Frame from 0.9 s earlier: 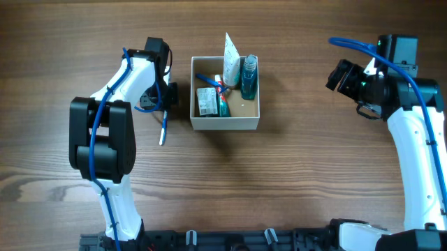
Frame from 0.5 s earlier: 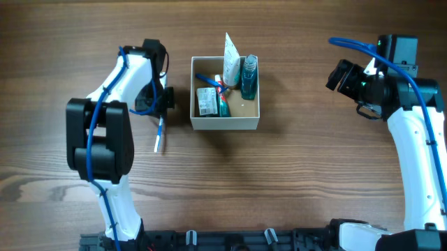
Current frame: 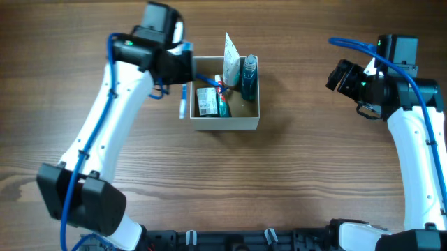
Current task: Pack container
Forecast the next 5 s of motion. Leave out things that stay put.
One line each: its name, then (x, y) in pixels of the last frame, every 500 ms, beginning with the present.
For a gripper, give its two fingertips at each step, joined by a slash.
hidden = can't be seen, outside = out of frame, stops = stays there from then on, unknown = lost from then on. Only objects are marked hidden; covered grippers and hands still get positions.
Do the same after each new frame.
blue and white toothbrush: (184, 82) (205, 90) stops
robot's left gripper: (185, 74)/(186, 74) (201, 82)/(214, 80) (159, 72)/(182, 65) (100, 104)/(143, 95) (84, 138)/(132, 132) (85, 140)/(130, 133) (125, 150)/(159, 149) stops
robot's right gripper: (331, 77)/(364, 94) (331, 77)/(364, 94) (331, 77)/(364, 94) (331, 77)/(364, 94) (331, 77)/(364, 94) (331, 77)/(364, 94) (331, 77)/(364, 94) (331, 77)/(364, 94) (331, 77)/(364, 94) (327, 80)/(361, 96) (334, 114)/(370, 127)

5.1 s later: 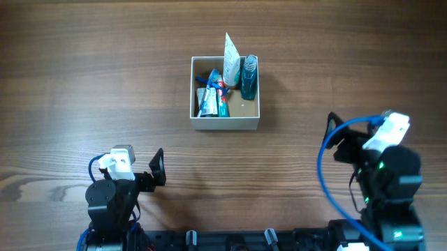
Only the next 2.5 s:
robot's right gripper: (331, 114)/(367, 123) (318, 135)/(354, 137) (315, 141)/(349, 143) stops

